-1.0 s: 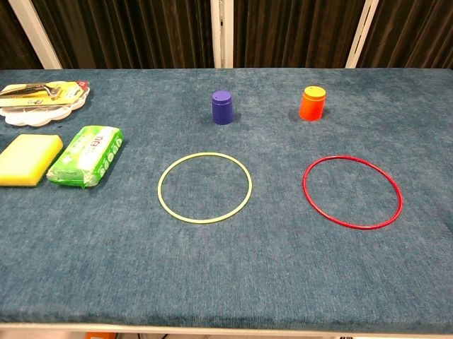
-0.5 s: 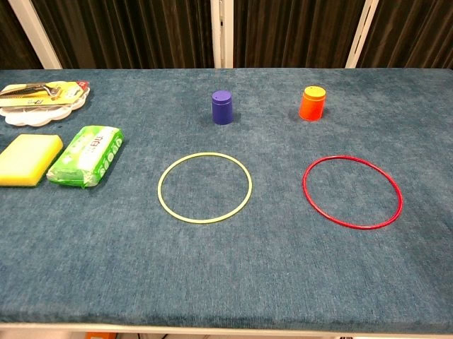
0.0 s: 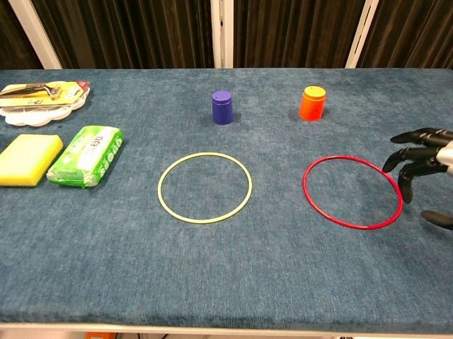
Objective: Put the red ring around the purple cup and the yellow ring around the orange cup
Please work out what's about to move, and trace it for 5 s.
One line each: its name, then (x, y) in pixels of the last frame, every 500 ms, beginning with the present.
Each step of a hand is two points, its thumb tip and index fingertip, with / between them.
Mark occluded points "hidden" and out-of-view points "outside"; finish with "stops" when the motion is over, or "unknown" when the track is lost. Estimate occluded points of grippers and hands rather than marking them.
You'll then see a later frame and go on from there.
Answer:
red ring: (352, 192) (352, 192) (357, 182) (347, 133) (268, 90) (234, 109) (233, 121) stops
yellow ring: (205, 188) (205, 188) (205, 188) (205, 188) (205, 188) (205, 188) (205, 188) (205, 188) (205, 188) (205, 184) (228, 154)
robot hand: (423, 215)/(407, 201) (399, 223)/(388, 216) (396, 219)/(391, 215) (391, 168)/(384, 164) (310, 114)/(302, 110) (264, 121)/(260, 112) (277, 149)/(256, 129) (281, 189)/(257, 176) (259, 210)/(242, 202) (251, 208)/(243, 205) (273, 181)/(268, 179)

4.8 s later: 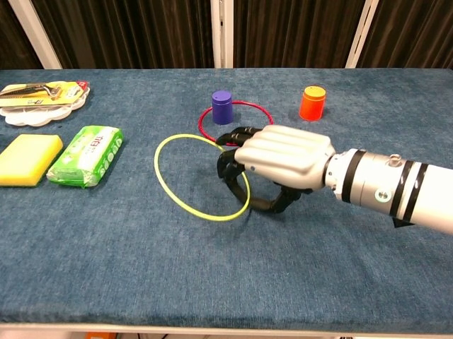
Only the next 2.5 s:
yellow ring: (202, 177) (265, 118) (316, 72) (323, 96) (291, 119) (291, 119)
robot hand: (251, 203)/(245, 201) (307, 147)/(302, 145) (352, 103)/(347, 100) (348, 114)/(343, 103) (366, 111)/(342, 81) outside

